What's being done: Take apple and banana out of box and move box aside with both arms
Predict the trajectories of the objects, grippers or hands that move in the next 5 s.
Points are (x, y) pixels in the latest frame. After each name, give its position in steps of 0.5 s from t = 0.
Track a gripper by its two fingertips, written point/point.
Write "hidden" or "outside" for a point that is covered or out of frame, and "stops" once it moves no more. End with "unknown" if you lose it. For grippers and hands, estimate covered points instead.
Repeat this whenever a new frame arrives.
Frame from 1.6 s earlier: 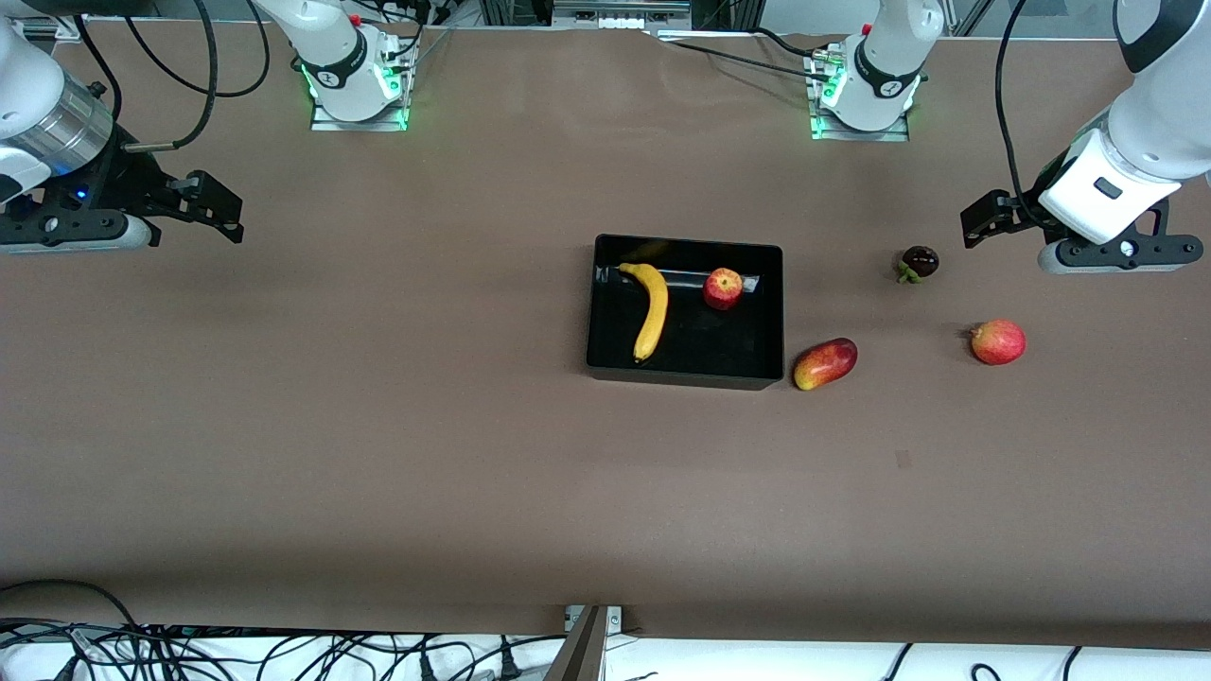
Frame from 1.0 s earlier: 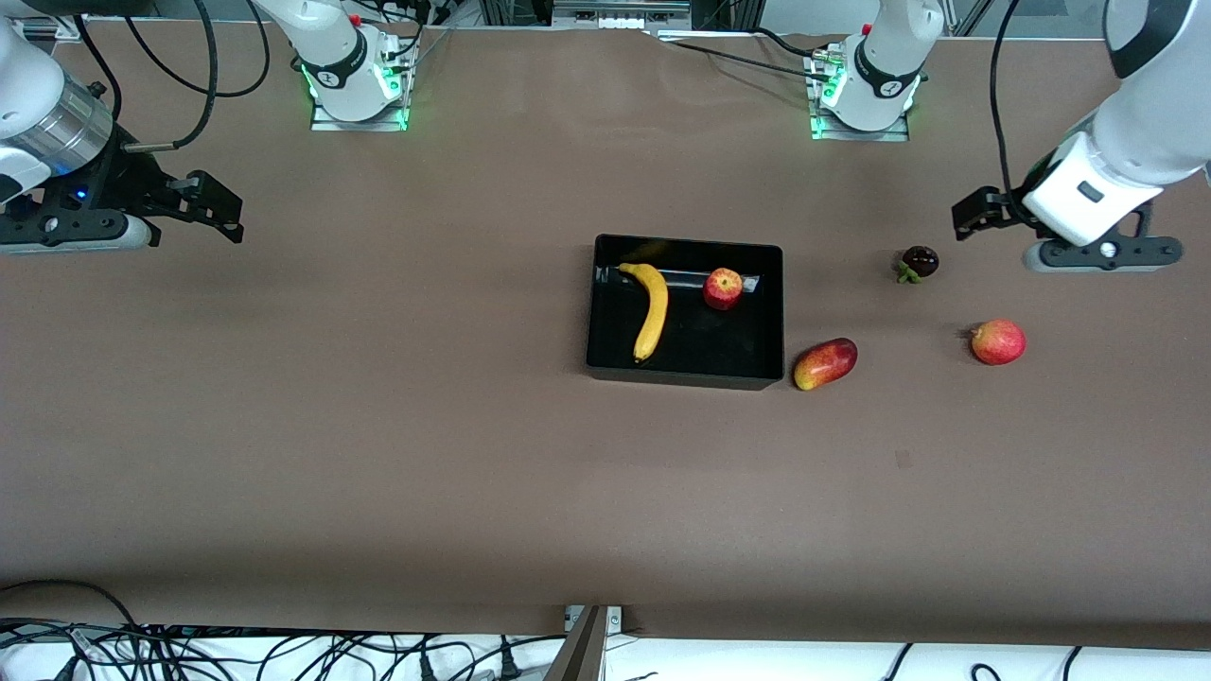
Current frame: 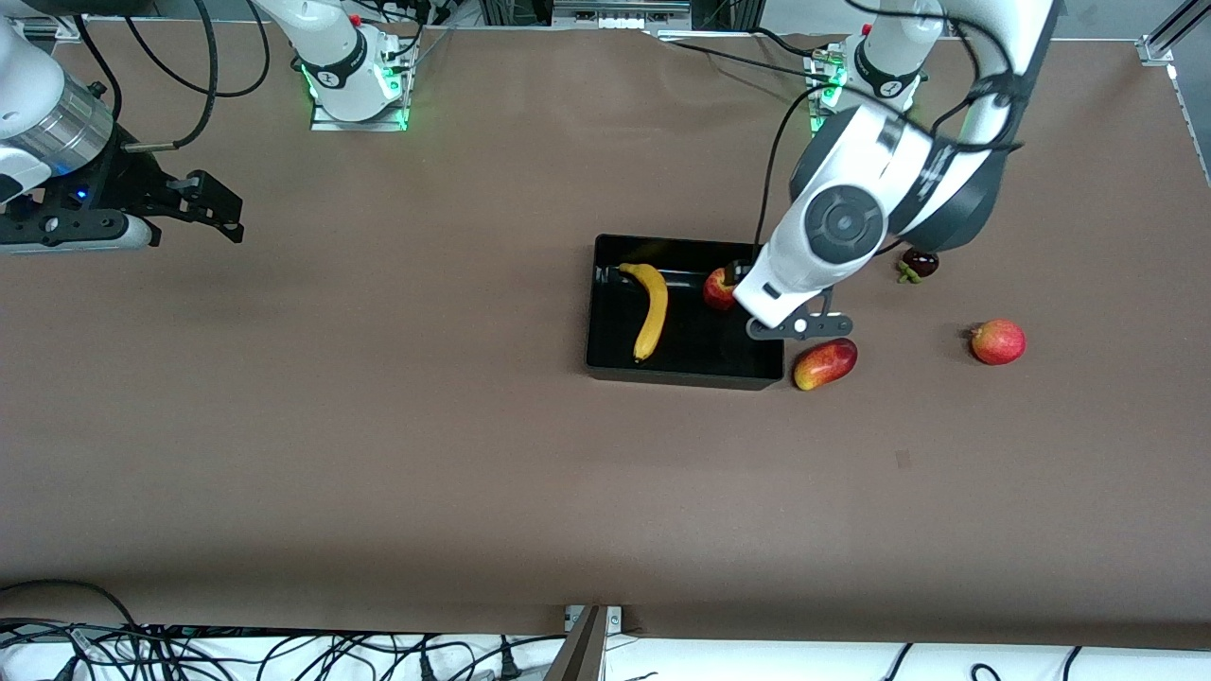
red apple: (723, 288) hidden hidden hidden hidden hidden (853, 274) (853, 274) hidden (853, 274) (853, 274)
robot's left gripper: (744, 281)/(803, 278) (703, 287)/(754, 282) (703, 291)/(751, 286) (704, 294)/(741, 290) (789, 281)/(833, 282) (849, 289)/(887, 298) (833, 273)/(875, 284) (831, 273)/(886, 289) (688, 304)/(741, 312) (637, 309)/(685, 312) (648, 318)/(669, 319)

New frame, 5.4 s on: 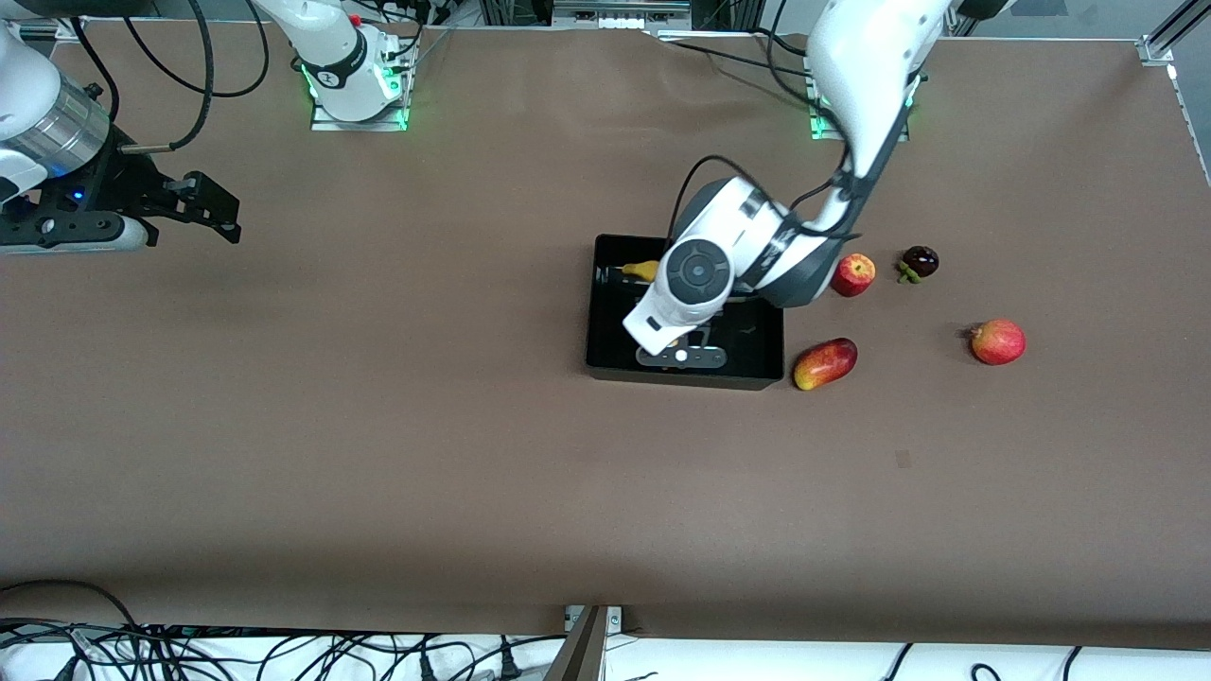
yellow banana: (657, 308) (779, 310) (914, 350) (907, 362) stops
black box: (685, 310) (685, 310) (685, 310) (685, 310) (685, 310) (673, 318) (629, 345) (505, 346) (414, 330) (373, 318) (373, 318)
robot's left gripper: (663, 316)/(682, 316) (774, 317)/(795, 318) (919, 363)/(938, 369) (895, 369)/(916, 377) (930, 363)/(985, 384) (1003, 327)/(1075, 350) (993, 268)/(1069, 270) (980, 258)/(1055, 259) (981, 257)/(1055, 259) (980, 255)/(1054, 257) (967, 252)/(1042, 256)
robot's right gripper: (158, 242)/(233, 239) (159, 243)/(235, 240) (310, 294)/(372, 281) (469, 299)/(526, 292) (560, 294)/(609, 296) (582, 299)/(593, 299) (552, 328)/(555, 328) (400, 353)/(403, 353) (273, 335)/(276, 335) (275, 332)/(282, 330) (222, 330)/(269, 320)

